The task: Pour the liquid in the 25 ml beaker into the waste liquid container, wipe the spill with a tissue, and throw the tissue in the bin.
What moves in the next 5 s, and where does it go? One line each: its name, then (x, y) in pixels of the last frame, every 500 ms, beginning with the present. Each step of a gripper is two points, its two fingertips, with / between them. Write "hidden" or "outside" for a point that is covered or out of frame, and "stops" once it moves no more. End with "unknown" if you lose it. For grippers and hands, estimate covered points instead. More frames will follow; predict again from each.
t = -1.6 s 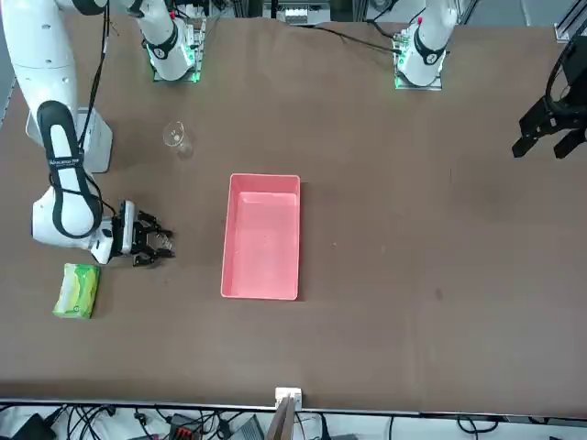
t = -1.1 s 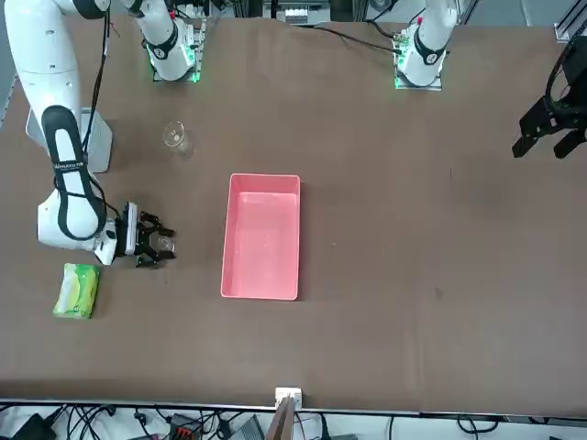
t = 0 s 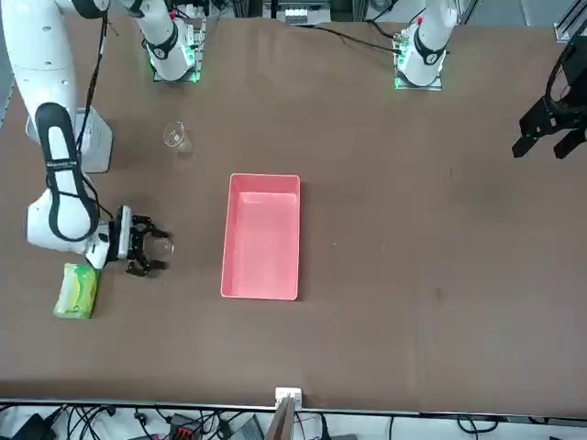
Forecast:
left gripper: (170, 235)/(167, 266) (139, 233)/(134, 265) (109, 228)/(102, 262) (88, 227)/(72, 259) (79, 241)/(51, 262) (83, 257)/(63, 266) (79, 269)/(75, 274) (80, 275)/(77, 280) (79, 278)/(77, 282) stops

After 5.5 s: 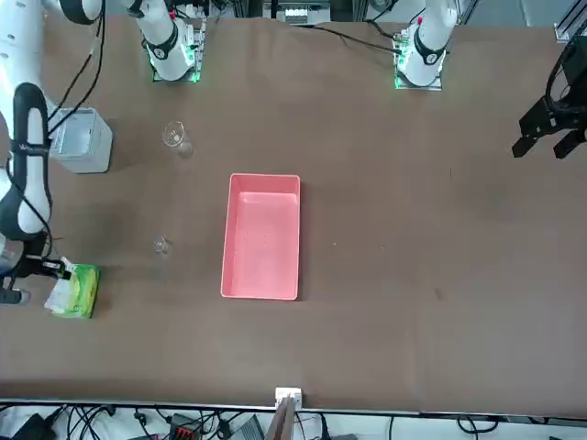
white tissue: (61, 287) (56, 272) (62, 243) (108, 235) (164, 232) (205, 238) (216, 239) (216, 236) stops
left gripper: (72, 274)/(70, 278) (59, 252)/(57, 256) (65, 229)/(63, 235) (116, 222)/(115, 228) (171, 219)/(171, 225) (208, 224)/(208, 229) (217, 223)/(217, 229) (218, 221)/(218, 226) stops

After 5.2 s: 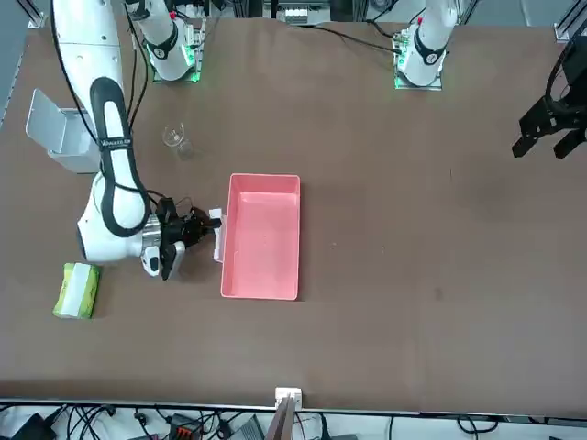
left gripper: (221, 221)/(221, 225) (222, 222)/(222, 227) (224, 223)/(224, 228) (226, 225)/(226, 229) (226, 225)/(226, 229) (227, 225)/(227, 230) (228, 227)/(228, 232) (228, 230)/(228, 234) (228, 232)/(228, 237) (224, 236)/(224, 241) (217, 239)/(216, 244)

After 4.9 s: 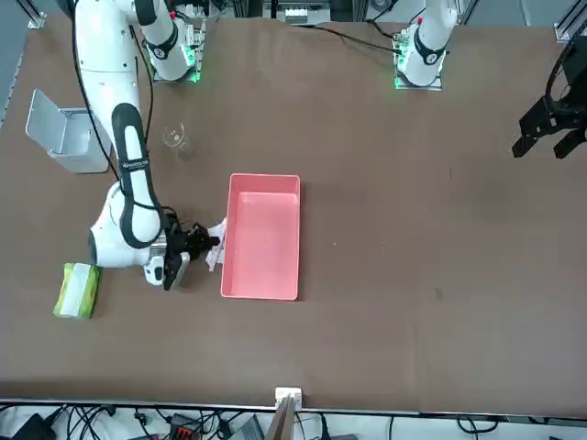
white tissue: (217, 244) (212, 244) (202, 249) (175, 240) (151, 215) (117, 193) (81, 164) (63, 153) (69, 158) (83, 172) (81, 172)
left gripper: (220, 239)/(219, 244) (208, 240)/(208, 245) (193, 236)/(193, 241) (172, 221)/(171, 226) (146, 198)/(145, 203) (113, 171)/(112, 177) (71, 143)/(70, 149) (56, 130)/(56, 135) (62, 136)/(62, 141) (77, 152)/(77, 157) (76, 150)/(76, 156)

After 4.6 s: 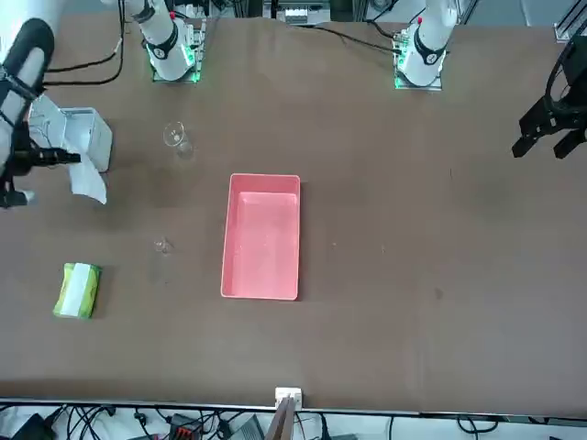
white tissue: (86, 175) (80, 170) (79, 163) (90, 152) (87, 147) (83, 142) (77, 134) (67, 126) (62, 125) (58, 123) (56, 123)
left gripper: (81, 156)/(81, 161) (74, 149)/(74, 154) (73, 140)/(72, 145) (83, 130)/(82, 134) (78, 123)/(77, 128) (73, 116)/(73, 122) (66, 109)/(65, 114) (55, 101)/(54, 106) (50, 99)/(49, 104) (45, 97)/(44, 102) (43, 95)/(42, 101)

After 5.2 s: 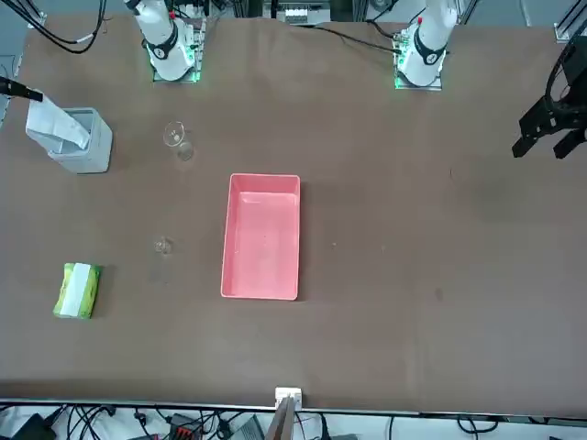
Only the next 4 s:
white tissue: (56, 123) (56, 124) (76, 137) stops
left gripper: (43, 95)/(42, 101) (46, 96)/(45, 102) (45, 97)/(44, 104) (41, 105)/(39, 112) (34, 121)/(33, 128) (33, 138)/(31, 146) (44, 146)/(41, 154) (60, 151)/(57, 159) (76, 157)/(73, 164)

